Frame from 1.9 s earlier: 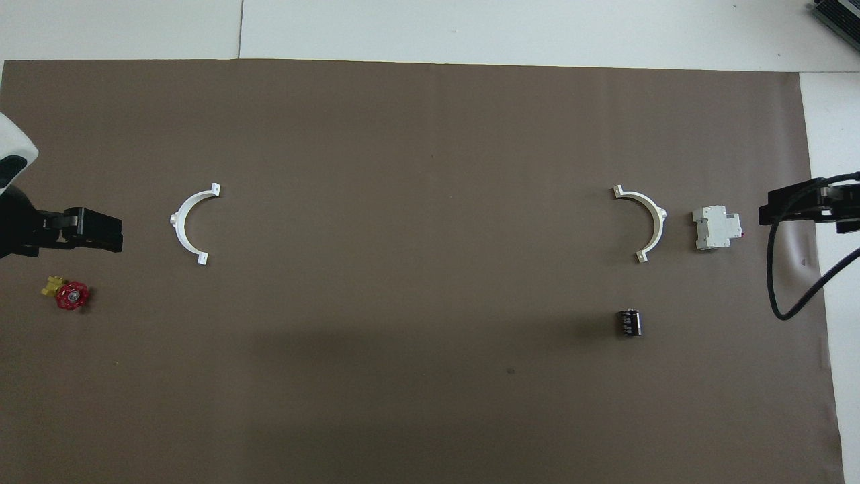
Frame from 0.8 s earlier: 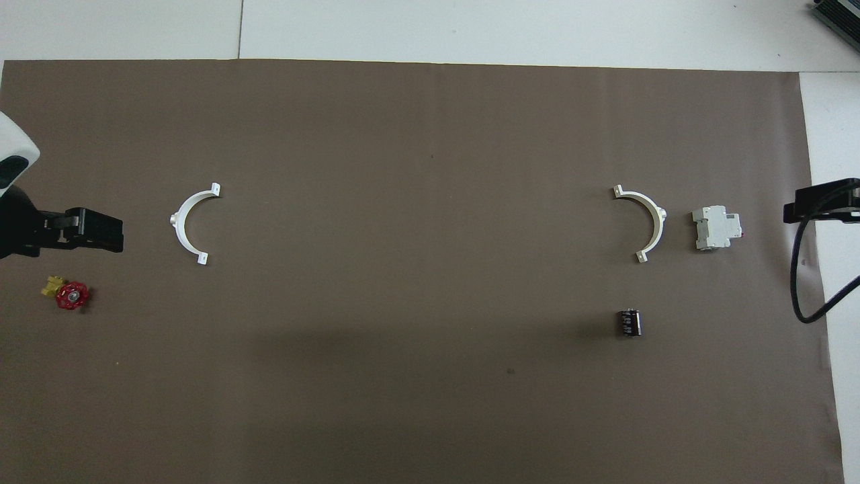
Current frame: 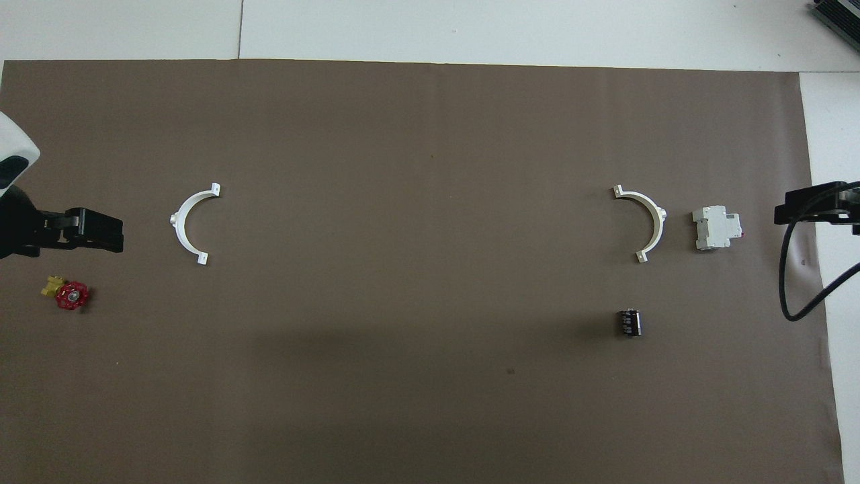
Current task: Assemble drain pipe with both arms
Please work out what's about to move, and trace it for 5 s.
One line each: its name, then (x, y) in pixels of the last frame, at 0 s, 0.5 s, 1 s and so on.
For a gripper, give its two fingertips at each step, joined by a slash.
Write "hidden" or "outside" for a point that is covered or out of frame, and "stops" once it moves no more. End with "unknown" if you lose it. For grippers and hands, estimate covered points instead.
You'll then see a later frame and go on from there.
white half-ring pipe clamp: (642, 223) (642, 223) (642, 223) (642, 223) (642, 223) (643, 223) (623, 207) (590, 202) (516, 218) (477, 231) (443, 243)
robot's right gripper: (847, 222)/(777, 212) (770, 193)/(712, 189) (697, 178)/(651, 183) (679, 191)/(641, 209) (677, 203)/(640, 222) (670, 208)/(653, 218) (646, 201)/(636, 203) (586, 204)/(575, 204) (508, 230)/(498, 230) (479, 238)/(469, 238) (462, 244)/(452, 243)

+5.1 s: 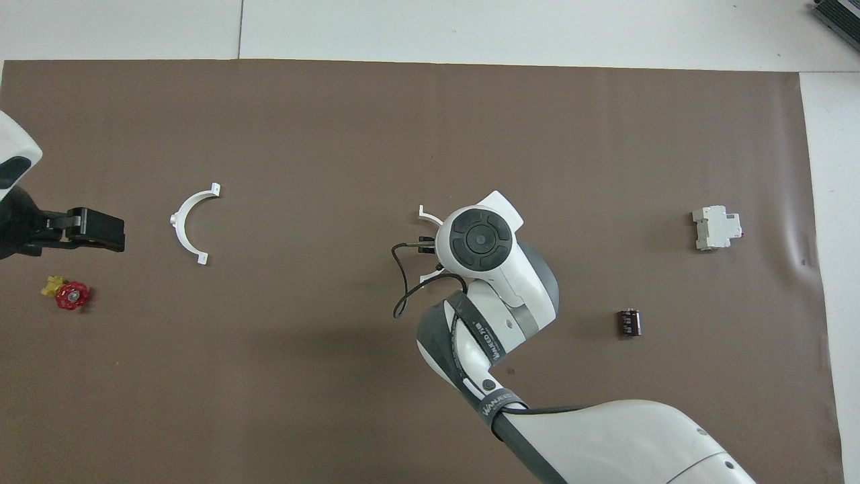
white half-ring pipe clamp: (195, 223) (195, 223) (195, 223) (195, 223) (195, 223) (195, 223) (196, 222) (200, 221) (223, 200) (339, 214) (389, 227)
robot's left gripper: (112, 240)/(32, 246) (112, 240)/(32, 246) (122, 224)/(46, 229) (156, 203)/(95, 214) (189, 215)/(142, 232) (200, 220)/(156, 238) (197, 222)/(164, 236) (185, 228)/(182, 229) (239, 205)/(236, 207) (349, 234)/(346, 237) (385, 241)/(382, 243)
robot's right gripper: (462, 246)/(451, 245) (465, 246)/(448, 245) (505, 225)/(455, 218) (680, 193)/(619, 184) (805, 238)/(737, 226) (840, 238)/(769, 230) (835, 235)/(765, 228) (854, 240)/(780, 234) (853, 240)/(778, 234) (836, 239)/(762, 233) (824, 238)/(749, 234)

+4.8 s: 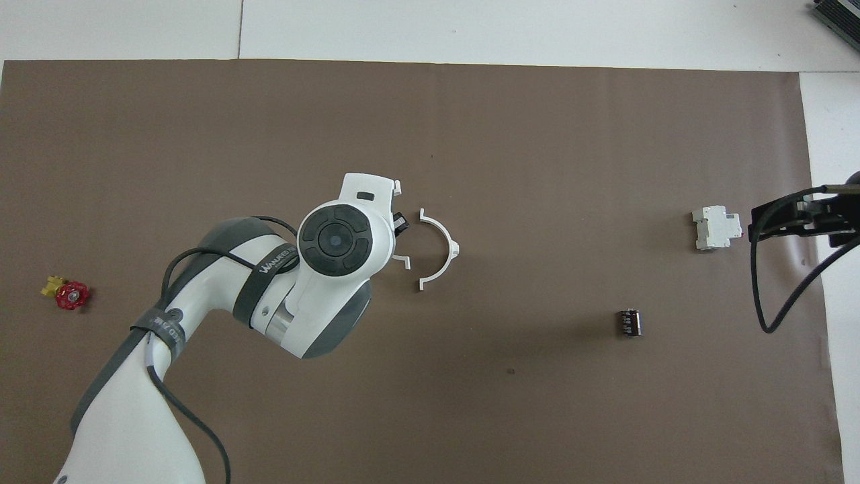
white half-ring pipe clamp: (387, 226) (391, 229) (398, 243) (402, 249) stops
robot's left gripper: (382, 240)/(379, 242) (382, 240)/(379, 242) (388, 252)/(385, 254) (391, 259)/(388, 261) (392, 260)/(389, 262) (396, 261)/(393, 263) (396, 261)/(393, 263) (405, 255)/(385, 267) (412, 248)/(372, 271) (324, 219)/(272, 241) (175, 216)/(111, 227)

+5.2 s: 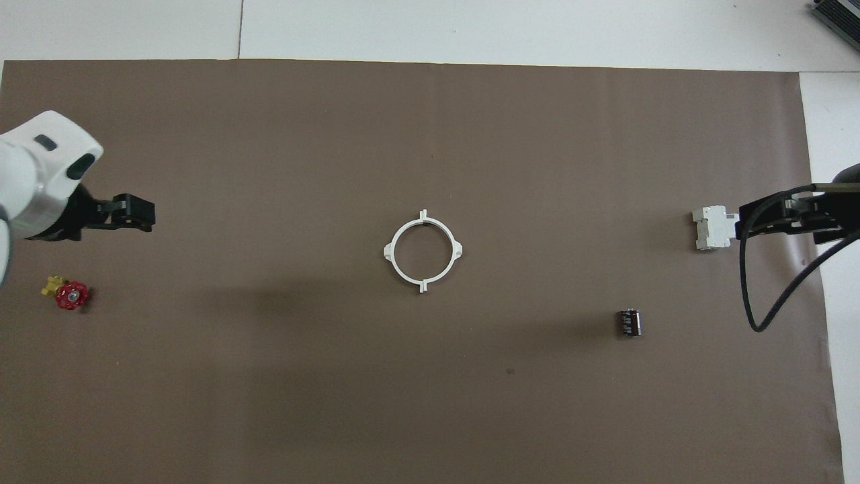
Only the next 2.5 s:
robot's left gripper: (87, 240)/(16, 246) (75, 257)/(0, 260) (67, 259)/outside (105, 259)/(30, 256) (88, 244)/(10, 242) (72, 241)/outside

